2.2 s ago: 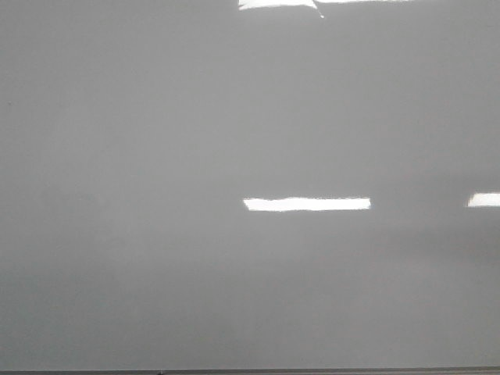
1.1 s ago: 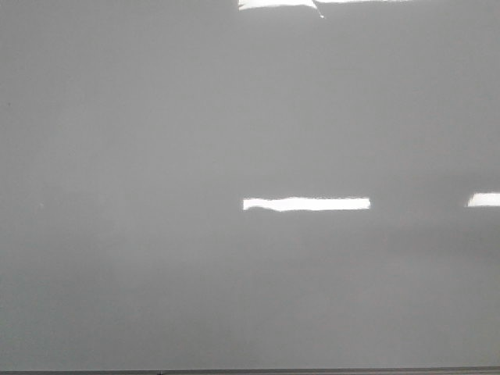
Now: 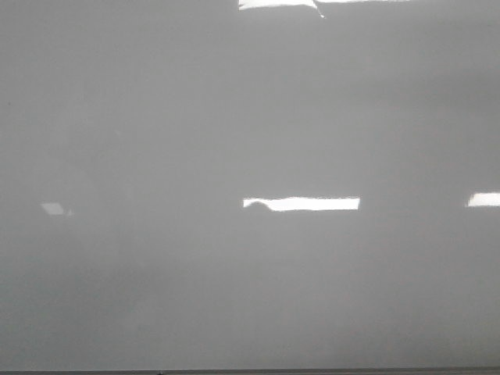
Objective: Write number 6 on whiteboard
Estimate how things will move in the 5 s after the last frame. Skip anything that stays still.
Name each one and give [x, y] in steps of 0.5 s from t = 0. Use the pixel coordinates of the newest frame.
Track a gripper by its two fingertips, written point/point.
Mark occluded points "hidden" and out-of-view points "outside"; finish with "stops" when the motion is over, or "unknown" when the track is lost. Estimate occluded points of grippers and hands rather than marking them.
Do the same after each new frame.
taped whiteboard marker: hidden hidden hidden hidden hidden hidden hidden hidden hidden [232, 151] [247, 141]
left gripper: outside outside outside outside outside outside outside outside outside [177, 213]/[199, 191] [193, 202]/[215, 181]
right gripper: outside outside outside outside outside outside outside outside outside [372, 165]/[346, 107] [312, 161]/[293, 102]

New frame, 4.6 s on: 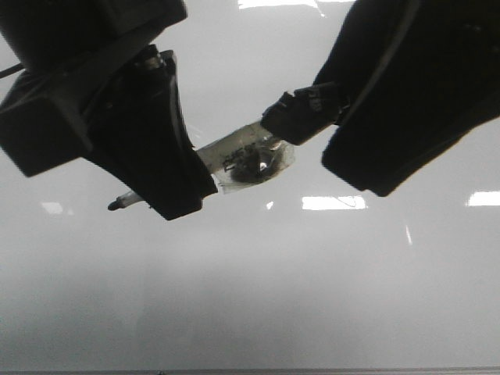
taped whiteboard marker: [239, 149] [248, 139] [248, 138] [365, 62] [455, 3] [424, 20] [393, 37] [384, 51] [381, 65] [415, 46] [478, 5]
left gripper: [184, 213]/[206, 191] [195, 200]/[216, 179] [199, 198]/[220, 177] outside outside outside outside outside outside outside outside
right gripper: [344, 177]/[322, 105] [305, 158]/[288, 102] [299, 132]/[281, 102] outside outside outside [411, 59]/[402, 41] [412, 71]/[403, 51] [413, 85]/[404, 63] outside outside

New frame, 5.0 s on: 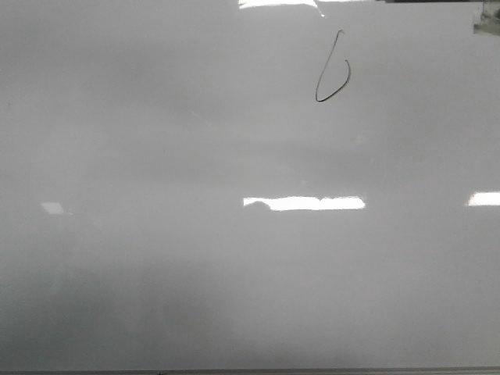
taped whiteboard marker: [478, 5] [472, 4] [466, 3] [443, 18] hidden hidden hidden hidden hidden hidden hidden
left gripper: outside outside [426, 27]/[395, 23] [386, 40]/[358, 36] outside outside outside outside outside outside outside

